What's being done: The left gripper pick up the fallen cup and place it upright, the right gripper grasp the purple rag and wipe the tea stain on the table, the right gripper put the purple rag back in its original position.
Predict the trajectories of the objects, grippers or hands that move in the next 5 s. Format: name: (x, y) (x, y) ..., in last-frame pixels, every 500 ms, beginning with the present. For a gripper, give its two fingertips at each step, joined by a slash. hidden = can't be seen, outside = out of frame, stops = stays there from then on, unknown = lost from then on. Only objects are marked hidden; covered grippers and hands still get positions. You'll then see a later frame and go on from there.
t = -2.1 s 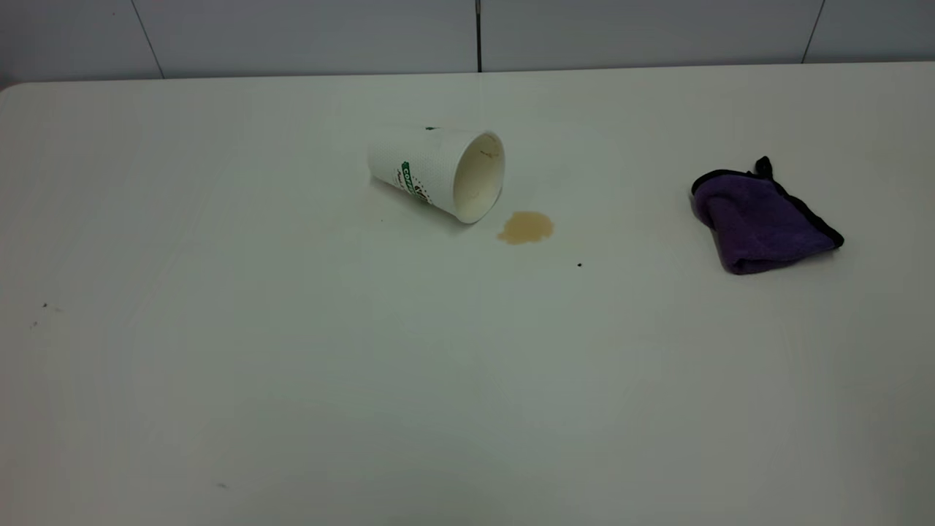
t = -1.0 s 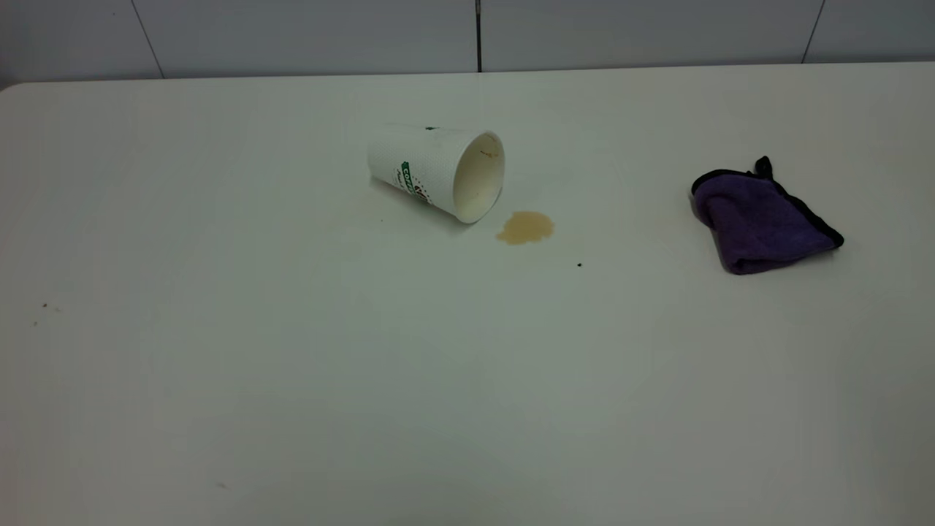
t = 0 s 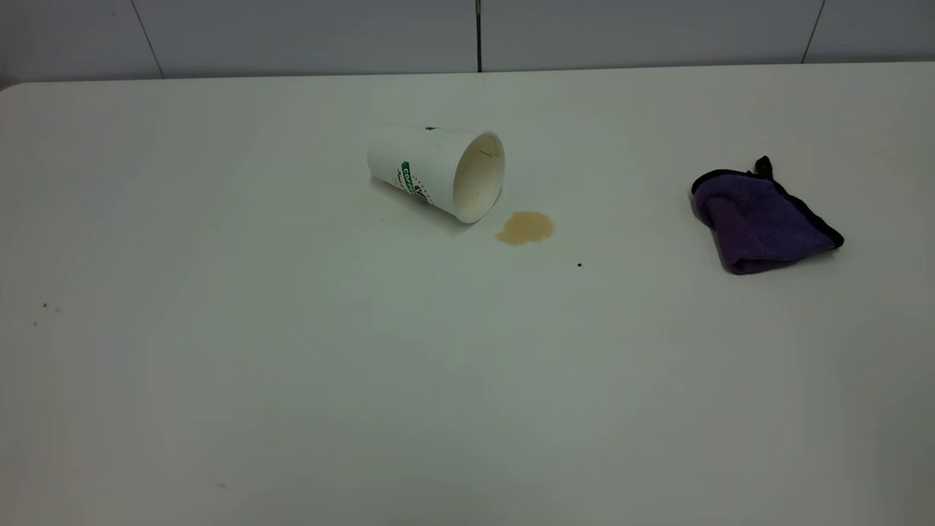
white paper cup: (440, 172) (440, 172) (440, 172) (440, 172) (440, 172) (440, 172) (440, 172) (432, 170) (423, 167) (381, 143) (351, 123)
robot's left gripper: outside outside outside/(8, 187) (307, 220)/(357, 248) (445, 176)/(484, 214) (436, 114)/(472, 157) (455, 117)/(490, 158) (452, 118)/(486, 157) (410, 112)/(447, 146) (377, 109)/(377, 109) (323, 79)/(323, 79)

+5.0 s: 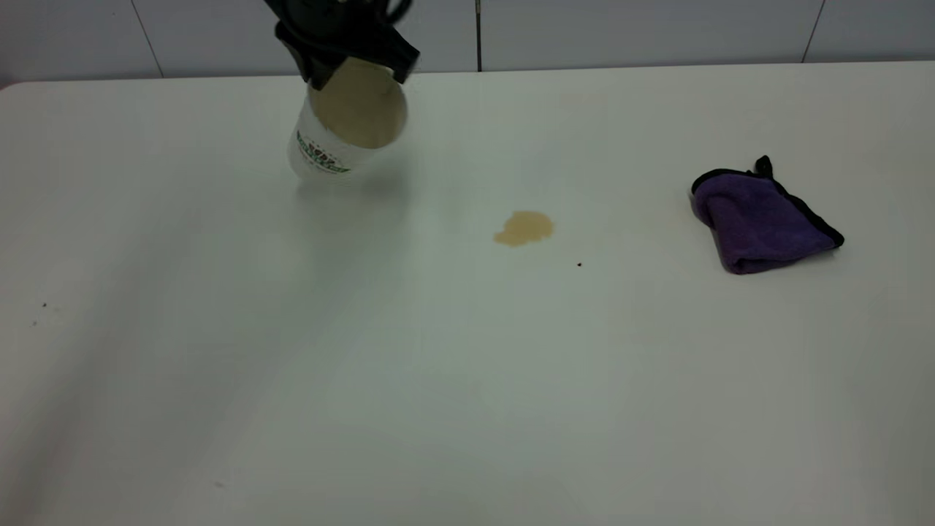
white paper cup: (349, 121) (346, 144) (349, 165) (352, 178) stops
robot's left gripper: (314, 80)/(314, 80) (306, 109)/(306, 109) (313, 140)/(313, 140) (307, 117)/(329, 118) (252, 2)/outside outside outside outside outside stops

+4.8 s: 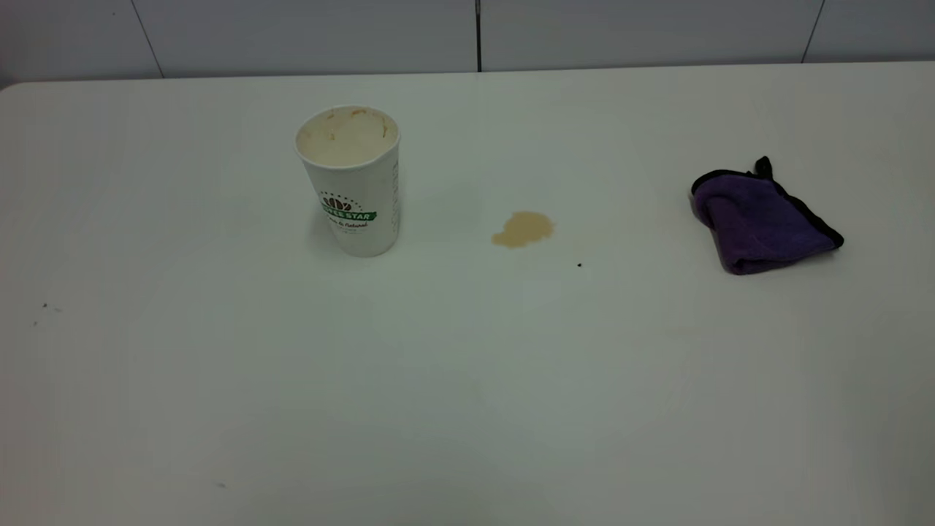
purple rag: (763, 221) (763, 221) (763, 221) (763, 221) (763, 221) (763, 221) (763, 221) (757, 220) (708, 215) (603, 219) (526, 239)
robot's right gripper: outside outside outside outside outside (809, 129)/(871, 114) (742, 175)/(791, 159) (734, 213)/(775, 196) (684, 197)/(688, 195) (537, 187)/(541, 184) (457, 227)/(461, 224)

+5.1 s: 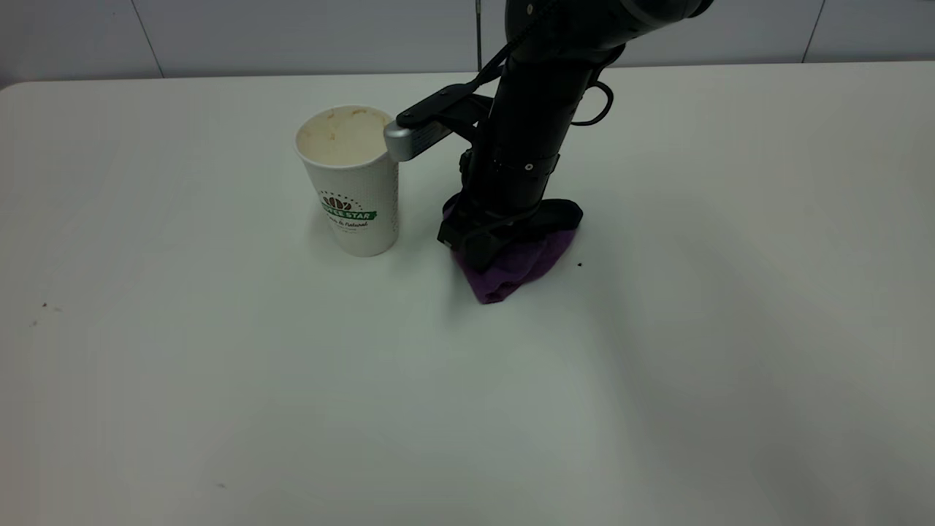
purple rag: (510, 245) (551, 227) (649, 215) (772, 210) (751, 218) stops
robot's right gripper: (449, 241)/(453, 239) (499, 199)/(503, 197) (631, 191)/(635, 189) (765, 189)/(770, 187) (692, 181)/(705, 179) (698, 50)/(747, 50) outside outside stops

